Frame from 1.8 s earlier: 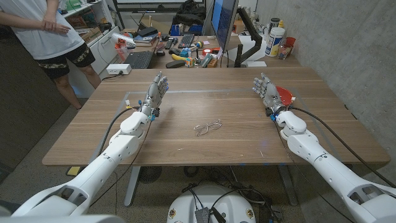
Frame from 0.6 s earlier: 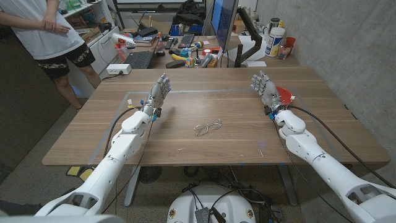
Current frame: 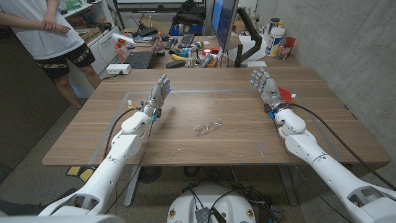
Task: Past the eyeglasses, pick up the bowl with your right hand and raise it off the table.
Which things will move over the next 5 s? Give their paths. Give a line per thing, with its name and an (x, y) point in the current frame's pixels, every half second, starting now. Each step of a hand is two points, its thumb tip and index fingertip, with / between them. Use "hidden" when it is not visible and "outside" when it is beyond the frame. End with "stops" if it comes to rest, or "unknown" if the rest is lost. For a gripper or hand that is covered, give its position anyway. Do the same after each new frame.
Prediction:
right robot hand: (265, 73)/(261, 68) (267, 71)/(263, 65) (269, 69)/(265, 63) (270, 68)/(267, 62) (270, 68)/(266, 61) (270, 68)/(265, 61) (269, 68)/(265, 60) (269, 68)/(264, 60) (267, 68)/(264, 61) stops

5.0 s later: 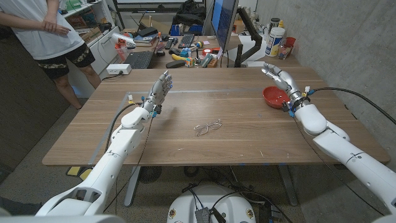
right robot hand: (262, 70)/(264, 64) (261, 72)/(265, 65) (260, 75)/(266, 66) (260, 77)/(266, 67) (260, 79)/(265, 68) (259, 80)/(265, 68) (258, 83)/(264, 70) (257, 85)/(263, 72) (257, 87)/(263, 74) (257, 90)/(263, 75) (257, 92)/(264, 76)

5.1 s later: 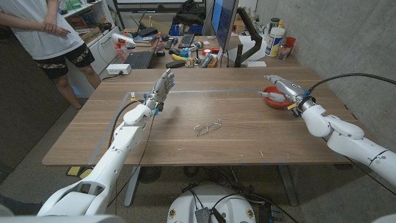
right robot hand: (257, 92)/(264, 76) (257, 95)/(264, 78) (258, 96)/(264, 79) (259, 98)/(264, 81) (260, 100)/(265, 82) (260, 101)/(264, 83) (260, 103)/(264, 85) (261, 104)/(264, 86) (262, 105)/(265, 87) stops

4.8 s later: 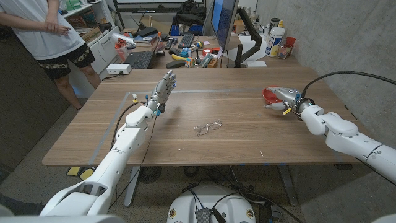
right robot hand: (264, 106)/(266, 89) (265, 107)/(267, 90) (265, 107)/(268, 92) (266, 108)/(269, 93) (266, 108)/(269, 94) (267, 108)/(270, 95) (268, 108)/(271, 96) (269, 107)/(271, 96) stops

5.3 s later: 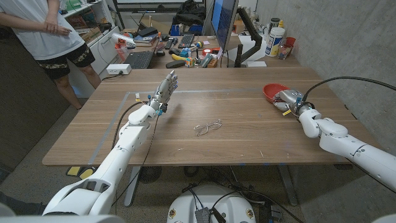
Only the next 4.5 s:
red bowl: (277, 94) (280, 94) (280, 94) (280, 91) (280, 89) (280, 85) (279, 82) (278, 79) (279, 74) (278, 71)
right robot hand: (273, 102)/(274, 98) (273, 102)/(274, 98) (273, 102)/(274, 97) (273, 100)/(274, 95) (273, 97)/(275, 92) (273, 95)/(274, 90) (273, 92)/(274, 87) (273, 89)/(273, 83) (273, 84)/(273, 79) (273, 81)/(273, 76)
human hand on the left: (64, 26)/(72, 30) (63, 26)/(71, 30) (62, 26)/(71, 30) (62, 26)/(71, 30) (62, 26)/(71, 30) (62, 26)/(71, 30) (62, 26)/(71, 30) (55, 30)/(64, 34) (49, 30)/(58, 33) (53, 21)/(60, 25)
human hand on the right: (45, 29)/(48, 33) (44, 29)/(48, 33) (44, 29)/(48, 33) (44, 29)/(48, 33) (43, 29)/(47, 33) (43, 29)/(47, 33) (42, 29)/(46, 33) (32, 28)/(35, 32) (27, 28)/(30, 33) (48, 20)/(51, 23)

